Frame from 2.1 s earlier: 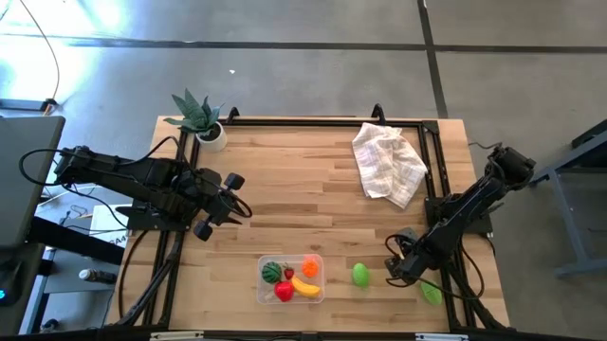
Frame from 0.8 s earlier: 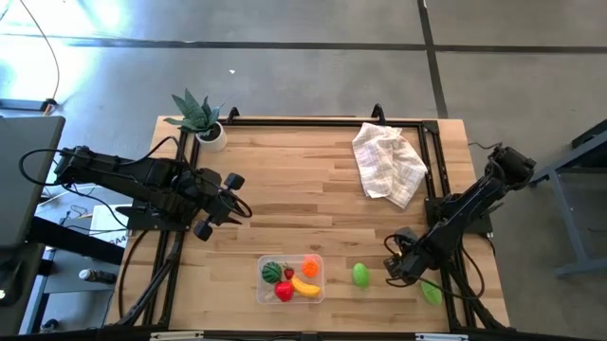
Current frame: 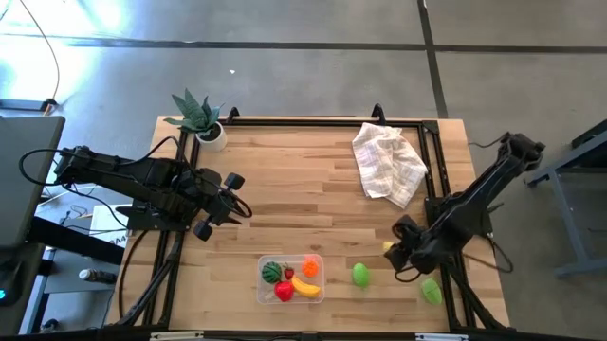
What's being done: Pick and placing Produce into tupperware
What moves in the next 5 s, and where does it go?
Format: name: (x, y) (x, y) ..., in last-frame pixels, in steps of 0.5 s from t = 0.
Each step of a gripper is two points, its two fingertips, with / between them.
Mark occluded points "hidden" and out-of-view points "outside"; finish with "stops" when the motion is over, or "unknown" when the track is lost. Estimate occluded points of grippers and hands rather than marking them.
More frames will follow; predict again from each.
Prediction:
yellow toy lemon: (391, 249) (367, 242) (344, 234) (323, 233) (309, 257) (298, 277) stops
robot's right gripper: (385, 256)/(392, 250) (375, 242)/(376, 233) (357, 230)/(357, 217) (317, 244)/(318, 229) (305, 278)/(304, 264) (299, 284)/(298, 271) (298, 284)/(296, 271) (297, 284)/(295, 271) stops

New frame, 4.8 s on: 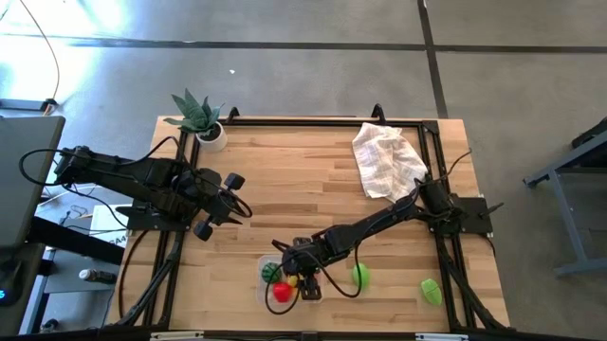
robot's right gripper: (295, 288)/(293, 273) (294, 288)/(292, 273) (296, 276)/(296, 259) (323, 245)/(330, 228) (360, 245)/(374, 235) (358, 274)/(371, 269) (357, 273)/(373, 268) (352, 280)/(370, 273) stops

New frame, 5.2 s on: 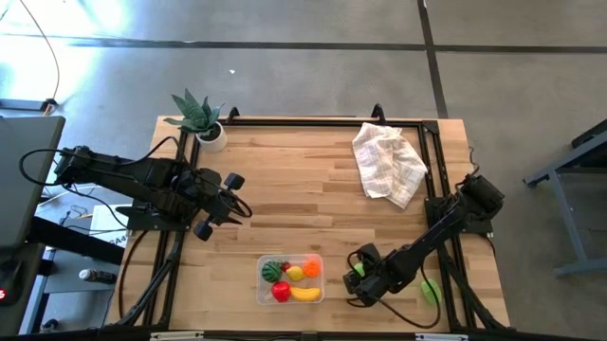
green toy mango: (360, 275) (360, 274) (360, 274) (359, 272) (356, 266) (352, 258) (339, 253) (321, 251) (304, 263) hidden hidden
robot's right gripper: (351, 280)/(366, 274) (352, 279)/(365, 273) (352, 278)/(364, 273) (352, 277)/(364, 273) (348, 274)/(359, 269) (343, 265)/(352, 257) (333, 261)/(340, 250) (314, 259)/(316, 246) (297, 268)/(299, 252) (295, 292)/(296, 277) (299, 292)/(301, 277)

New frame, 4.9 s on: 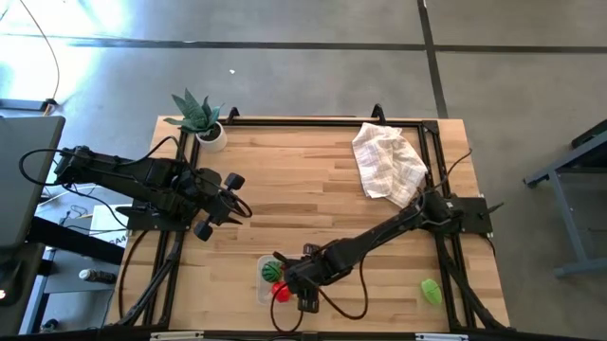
robot's right gripper: (298, 292)/(300, 277) (299, 292)/(301, 278) (298, 291)/(300, 277) (297, 294)/(299, 279) (297, 294)/(298, 279) (296, 296)/(298, 277) (294, 292)/(296, 272) (325, 260)/(334, 241) (384, 254)/(400, 243) (403, 279)/(420, 276) (417, 289)/(435, 284)

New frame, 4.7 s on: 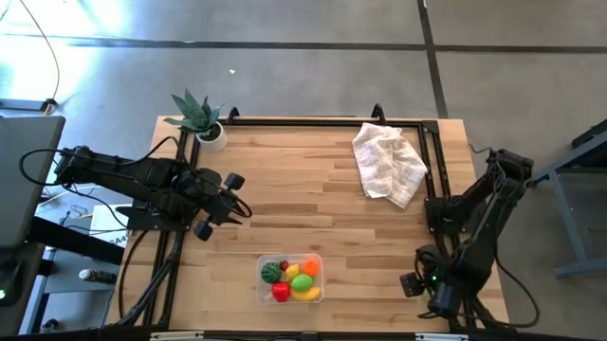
robot's right gripper: (409, 286)/(427, 282) (422, 292)/(440, 286) (420, 290)/(438, 285) (417, 292)/(439, 286) (419, 296)/(444, 290) (423, 306)/(445, 291) (428, 298)/(447, 281) (423, 301)/(440, 282) stops

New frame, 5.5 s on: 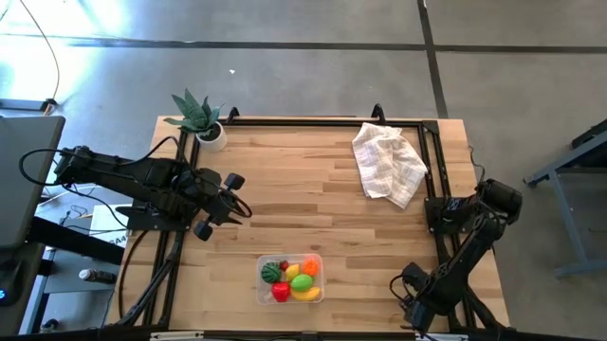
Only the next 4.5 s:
robot's right gripper: (421, 305)/(437, 290) (418, 308)/(434, 296) (419, 310)/(436, 298) (420, 310)/(435, 299) (421, 309)/(434, 300) (421, 307)/(434, 299) (411, 300)/(421, 289) (354, 262)/(361, 247) (301, 256)/(304, 239) (290, 282)/(291, 265)

